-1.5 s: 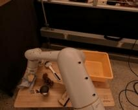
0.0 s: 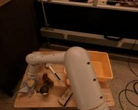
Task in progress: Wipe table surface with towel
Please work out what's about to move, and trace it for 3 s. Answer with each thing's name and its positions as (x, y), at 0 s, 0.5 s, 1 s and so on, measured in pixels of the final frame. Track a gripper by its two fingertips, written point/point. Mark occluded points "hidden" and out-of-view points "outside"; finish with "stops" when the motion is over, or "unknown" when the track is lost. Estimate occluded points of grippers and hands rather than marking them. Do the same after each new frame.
grey towel: (28, 88) (31, 87) (33, 87) (34, 87) (27, 90) (25, 87) (30, 82)
robot's right gripper: (28, 86)/(28, 85) (22, 82)/(22, 81) (30, 80)/(30, 80) (35, 85)/(35, 85) (26, 90)/(26, 89) (24, 86)/(24, 86) (36, 79)/(36, 79)

